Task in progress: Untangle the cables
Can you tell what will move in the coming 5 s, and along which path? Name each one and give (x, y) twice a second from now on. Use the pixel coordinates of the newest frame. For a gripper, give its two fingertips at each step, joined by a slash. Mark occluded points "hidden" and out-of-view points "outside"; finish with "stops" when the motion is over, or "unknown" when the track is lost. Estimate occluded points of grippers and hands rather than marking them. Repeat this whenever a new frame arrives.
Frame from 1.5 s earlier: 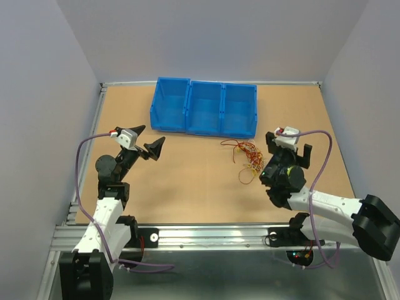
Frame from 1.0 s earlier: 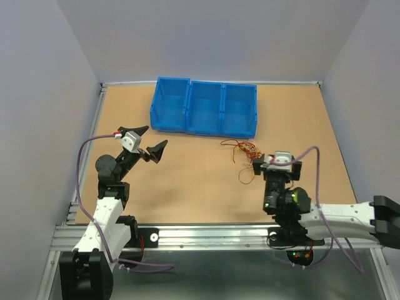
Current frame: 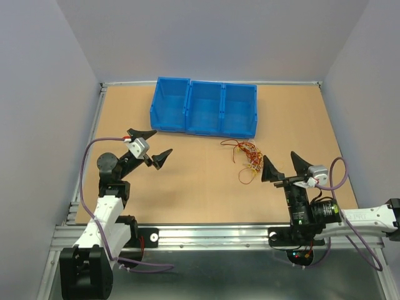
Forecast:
tangled bundle of yellow, white and red cables: (249, 159) (249, 159) (249, 159) (249, 159) (234, 161) (188, 166) (188, 166) (188, 166) (188, 166) (190, 163) (192, 145)
red cable: (246, 152) (246, 152) (246, 152) (246, 152) (234, 152) (186, 158) (186, 158) (186, 158) (187, 159) (189, 156) (176, 138)
red cable: (252, 157) (252, 157) (252, 157) (252, 157) (237, 160) (190, 164) (190, 164) (190, 164) (190, 164) (192, 161) (193, 144)
robot's left gripper: (157, 131)/(172, 148) (156, 131)/(171, 149) (162, 134)/(176, 152) (163, 135)/(177, 152) (163, 135)/(177, 152) (164, 136)/(178, 154) (168, 137)/(181, 154) (171, 134)/(183, 150) (176, 138)/(185, 153) (189, 150)/(189, 150) (144, 121)/(144, 121)
robot's right gripper: (264, 154)/(290, 150) (271, 84)/(294, 87) (247, 118)/(265, 119) (236, 158)/(254, 158) (230, 167)/(230, 167) (195, 162)/(209, 152) (206, 163)/(221, 154) (199, 183)/(208, 174) (200, 178)/(203, 175) (203, 172)/(203, 172) (245, 151)/(245, 151)

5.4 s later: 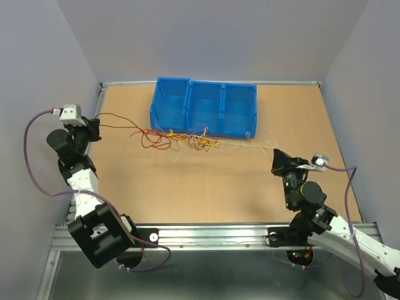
tangled bundle of yellow, white and red cables: (193, 141) (193, 157) (195, 163) (197, 164) (200, 168) (220, 173) (238, 180) (245, 187) (243, 193) (239, 201) (239, 201)
red cable: (150, 134) (155, 143) (166, 150) (169, 148) (166, 129) (173, 107) (167, 91) (132, 77) (128, 77) (145, 78) (154, 74)
red cable: (191, 141) (192, 152) (190, 157) (191, 160) (193, 167) (210, 174) (232, 178) (242, 183) (240, 189) (236, 197) (236, 197)
robot's left gripper: (99, 119)/(99, 119) (108, 119)/(108, 119) (150, 126)/(150, 126) (155, 122)/(155, 122) (148, 80)/(148, 80) (133, 42)/(133, 42) (123, 42)/(123, 42) (75, 27)/(75, 27) (96, 30)/(96, 30) (111, 16)/(111, 16) (131, 8)/(131, 8)
robot's right gripper: (277, 148)/(277, 148) (259, 150)/(275, 151) (193, 165)/(205, 149) (163, 153)/(169, 132) (157, 161)/(159, 156) (201, 172)/(201, 172) (236, 155)/(236, 155) (250, 165)/(251, 165) (228, 157)/(248, 153) (219, 151)/(239, 145) (219, 151)/(239, 145)

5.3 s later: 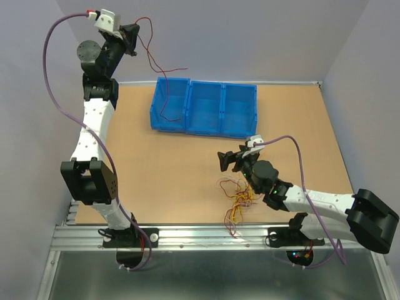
tangled bundle of yellow, white and red cables: (239, 201) (239, 201) (239, 201) (239, 201) (240, 200) (241, 200) (241, 200) (242, 199) (239, 197) (228, 189) (224, 189)
red cable: (159, 72) (163, 88) (170, 107) (171, 113) stops
red cable: (236, 197) (236, 197) (236, 197) (236, 197) (236, 197) (236, 197) (236, 197) (237, 197) (234, 193) (224, 180) (221, 179)
robot's left gripper: (137, 25)/(137, 25) (148, 55)/(148, 55) (160, 75)/(160, 75) (171, 100)/(172, 100) (162, 88)/(179, 100) (209, 150)/(215, 169) (226, 167)/(225, 187) (231, 180)/(228, 196) (227, 192)/(227, 192) (221, 169)/(221, 169) (219, 177)/(219, 177)
robot's right gripper: (219, 151)/(239, 145) (220, 149)/(240, 143) (222, 152)/(242, 146) (223, 154)/(243, 150) (223, 165)/(242, 160) (234, 159)/(253, 159) (247, 160)/(266, 163) (250, 158)/(269, 162) (250, 159)/(269, 162) (228, 181)/(241, 171) (211, 188)/(219, 176)

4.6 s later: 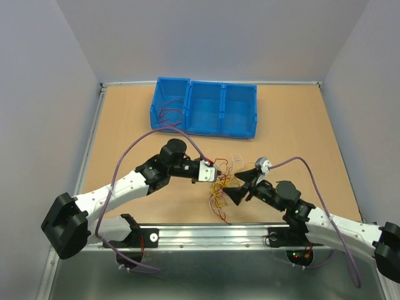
tangled bundle of yellow, white and red cables: (224, 186) (224, 191) (223, 182) (231, 172) (237, 169) (234, 169) (233, 169) (233, 169) (232, 170) (227, 167) (223, 174)
red cable: (221, 179) (221, 179) (203, 113) (186, 87) (180, 86) (193, 111) (194, 116) (192, 119) (187, 118) (191, 133) (192, 138)
robot's left gripper: (221, 174)/(221, 174) (219, 170)/(219, 170) (184, 51)/(184, 51) (127, 20)/(127, 20) (86, 24)/(86, 24) (150, 55)/(150, 55) (175, 91)/(175, 91) (161, 89)/(161, 89) (152, 90)/(152, 90) (165, 81)/(165, 81) (168, 83)/(168, 83)
robot's right gripper: (222, 189)/(232, 175) (208, 182)/(215, 174) (215, 163)/(216, 163) (243, 151)/(244, 151) (260, 152)/(260, 152) (246, 158)/(257, 157) (220, 169)/(236, 158) (225, 151)/(244, 144) (232, 144)/(235, 143) (226, 138)/(226, 138) (219, 153)/(219, 153)

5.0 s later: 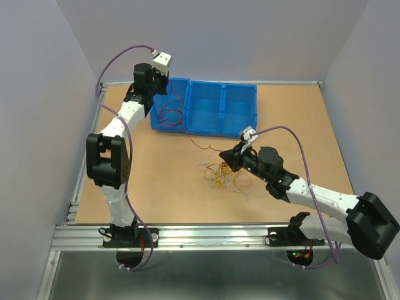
tangled bundle of yellow, white and red cables: (223, 174) (221, 178) (219, 178) (217, 176) (215, 175) (212, 175) (209, 175) (214, 176) (189, 155) (175, 146) (177, 155)
red cable: (192, 138) (190, 140) (188, 140) (188, 138) (188, 137) (188, 137) (186, 136) (182, 131) (172, 121) (170, 118) (175, 125)
robot's left gripper: (168, 82)/(168, 82) (174, 93)/(180, 97) (167, 89)/(178, 98) (197, 138)/(199, 154) (202, 140)/(203, 152) (202, 148)/(202, 148) (198, 144)/(198, 144) (181, 132)/(181, 132) (153, 109)/(153, 109) (160, 113)/(160, 113) (173, 122)/(173, 122)
robot's right gripper: (219, 154)/(219, 154) (215, 159)/(215, 159) (209, 155)/(209, 155) (206, 152)/(206, 152) (204, 151)/(204, 151) (202, 152)/(203, 152) (195, 158)/(199, 156) (203, 160)/(207, 158) (216, 160)/(227, 157) (211, 170)/(226, 161) (184, 160)/(197, 148)

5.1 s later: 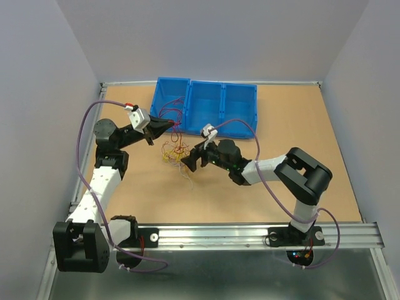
tangled bundle of yellow, white and red cables: (177, 156) (179, 159) (202, 166) (237, 165) (261, 163) (257, 165) (255, 163) (254, 163) (254, 163) (254, 163) (241, 169)
red cable: (176, 126) (176, 126) (173, 125) (157, 123) (152, 123) (162, 114) (165, 94) (169, 100) (172, 109) (174, 108) (176, 107)
robot's left gripper: (173, 122)/(173, 122) (172, 120)/(172, 120) (154, 112)/(154, 112) (147, 112)/(147, 112) (134, 106)/(134, 106) (146, 93)/(146, 93) (149, 56)/(149, 56) (162, 69)/(162, 69) (170, 95)/(170, 95) (167, 90)/(177, 94) (163, 85)/(180, 95)
robot's right gripper: (181, 158)/(194, 146) (176, 156)/(178, 155) (206, 159)/(207, 158) (248, 155)/(249, 155) (275, 159)/(276, 160) (269, 164)/(270, 165) (267, 160)/(268, 161) (264, 160)/(265, 161) (263, 159)/(264, 160) (263, 160)/(264, 160) (247, 163)/(248, 163)

